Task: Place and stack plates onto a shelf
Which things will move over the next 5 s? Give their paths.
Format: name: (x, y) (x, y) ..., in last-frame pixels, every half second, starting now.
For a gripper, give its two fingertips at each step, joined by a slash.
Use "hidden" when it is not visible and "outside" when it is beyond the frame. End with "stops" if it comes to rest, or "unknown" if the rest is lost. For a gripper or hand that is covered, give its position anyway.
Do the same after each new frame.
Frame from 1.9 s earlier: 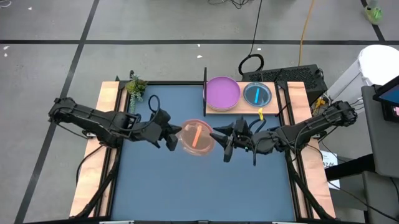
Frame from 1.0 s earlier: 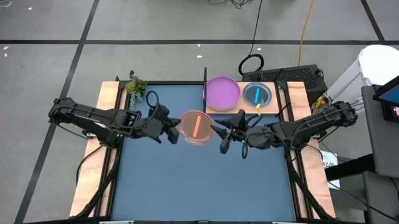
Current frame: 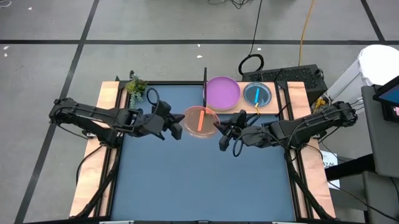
translucent orange plate: (201, 122) (199, 119) (199, 118) (204, 118) (208, 118) (213, 119) (233, 111) (249, 103) (258, 95) (262, 90) (261, 91)
robot's left gripper: (184, 116)/(184, 116) (183, 114)/(183, 114) (183, 113)/(183, 113) (184, 118)/(185, 119) (177, 116)/(183, 121) (158, 106)/(165, 113) (159, 110)/(165, 118) (164, 114)/(172, 121) (168, 110)/(175, 117) stops
robot's right gripper: (214, 122)/(215, 121) (214, 122)/(215, 120) (215, 121)/(216, 120) (217, 119)/(217, 119) (217, 119)/(217, 119) (227, 122)/(227, 122) (245, 118)/(245, 118) (255, 114)/(255, 114) (259, 106)/(259, 106) (261, 102)/(261, 102) (261, 101)/(261, 101)

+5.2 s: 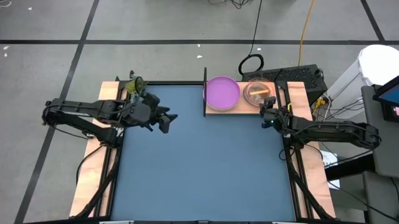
robot's left gripper: (170, 109)/(178, 115) (176, 110)/(184, 117) (177, 110)/(184, 117) (177, 111)/(184, 118) (177, 109)/(183, 120) (180, 110)/(186, 119) (181, 115)/(186, 124) (182, 140)/(182, 141) (171, 136)/(171, 136) (173, 144)/(173, 144) (172, 144)/(172, 144)
robot's right gripper: (260, 103)/(260, 103) (260, 103)/(260, 103) (261, 101)/(260, 103) (258, 100)/(257, 104) (248, 101)/(248, 103) (242, 109)/(242, 109) (242, 117)/(242, 117) (239, 133)/(239, 133) (243, 140)/(243, 140) (245, 145)/(245, 145) (246, 146)/(246, 146)

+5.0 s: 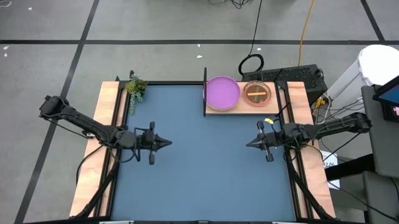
robot's left gripper: (172, 144)/(172, 144) (172, 148)/(172, 148) (172, 147)/(172, 147) (171, 148)/(171, 148) (171, 140)/(171, 140) (173, 139)/(173, 139) (172, 142)/(172, 142) (160, 139)/(160, 139) (155, 137)/(155, 137) stops

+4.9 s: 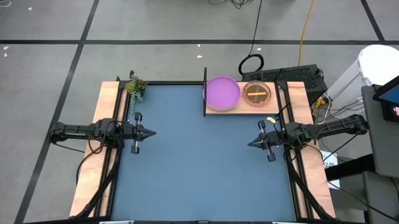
robot's right gripper: (247, 146)/(247, 146) (249, 139)/(249, 139) (248, 134)/(248, 134) (249, 136)/(249, 136) stops

